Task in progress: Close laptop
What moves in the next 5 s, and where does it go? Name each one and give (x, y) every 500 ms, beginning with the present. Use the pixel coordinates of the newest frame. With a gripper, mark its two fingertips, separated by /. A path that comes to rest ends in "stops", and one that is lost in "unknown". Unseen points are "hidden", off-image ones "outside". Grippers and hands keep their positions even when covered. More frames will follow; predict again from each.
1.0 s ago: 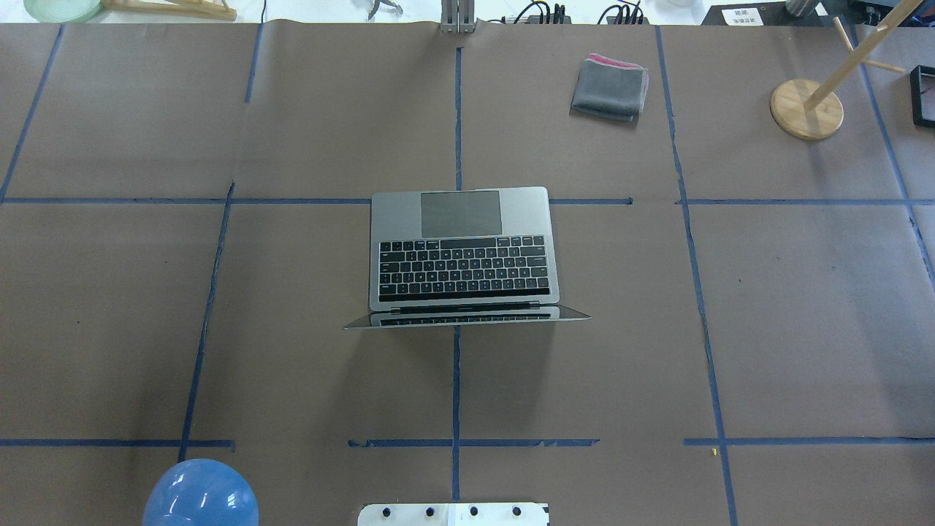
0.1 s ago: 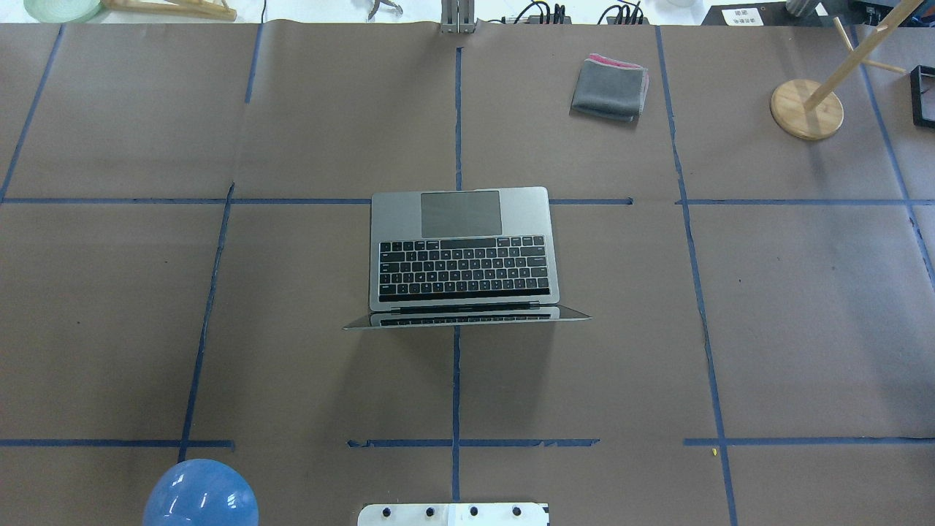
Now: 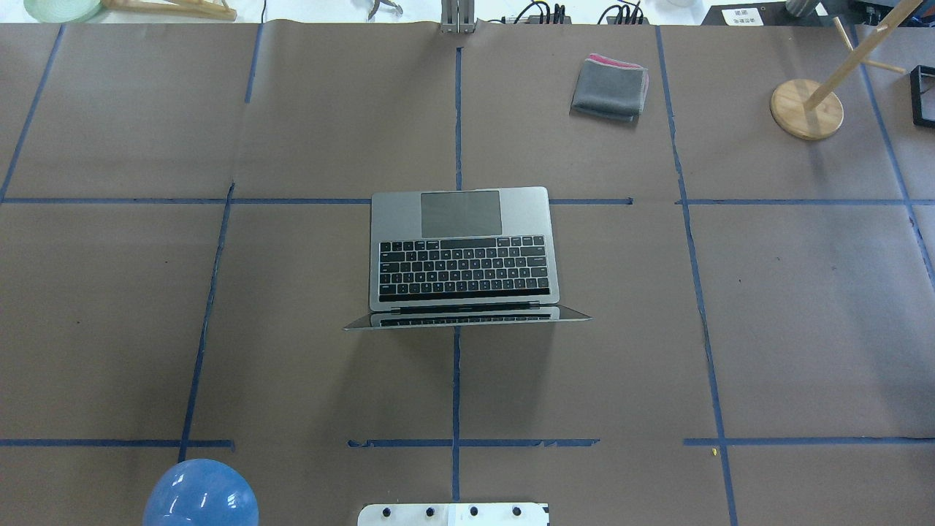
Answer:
robot's left gripper: outside outside outside (5, 215)/(61, 225) (98, 256)/(153, 260) (189, 299)/(243, 300) (245, 340)/(289, 341) (315, 369)/(315, 369) (347, 364)/(347, 364) (352, 356)/(353, 356) (359, 332)/(360, 332)
robot's right gripper: outside outside outside (873, 222)/(925, 233) (807, 282)/(859, 289) (734, 336)/(787, 341) (678, 383)/(714, 385) (642, 398)/(642, 398) (607, 387)/(607, 387) (589, 366)/(589, 366) (576, 309)/(576, 309)

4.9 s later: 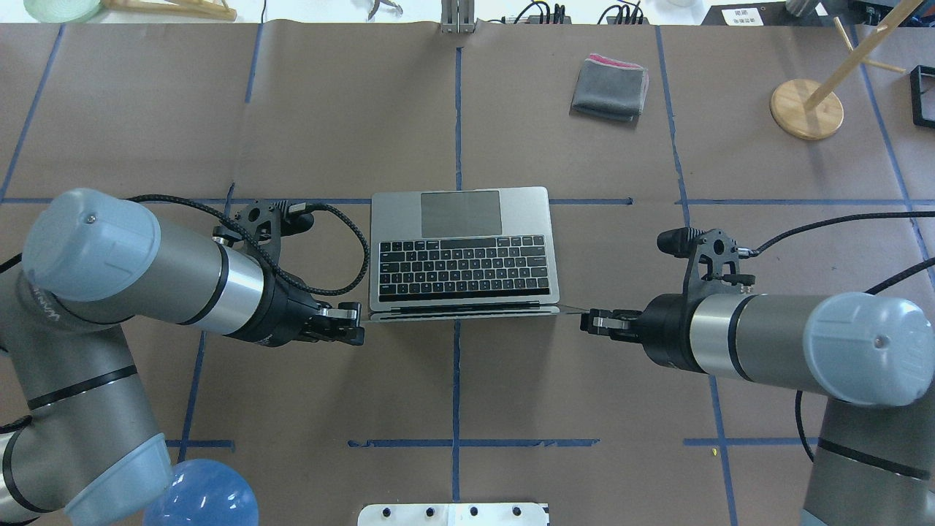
robot's left gripper: (359, 336)/(360, 336) (355, 313)/(355, 312) (359, 260)/(360, 260) (363, 219)/(363, 218) (363, 190)/(364, 190) (369, 191)/(370, 191) (361, 190)/(362, 190) (251, 177)/(291, 177) (54, 130)/(114, 146) outside outside
robot's right gripper: (582, 321)/(582, 321) (557, 279)/(557, 279) (561, 250)/(561, 250) (551, 230)/(551, 230) (543, 205)/(543, 205) (534, 202)/(534, 202) (543, 187)/(550, 189) (603, 165)/(644, 170) (751, 150)/(808, 145) outside outside

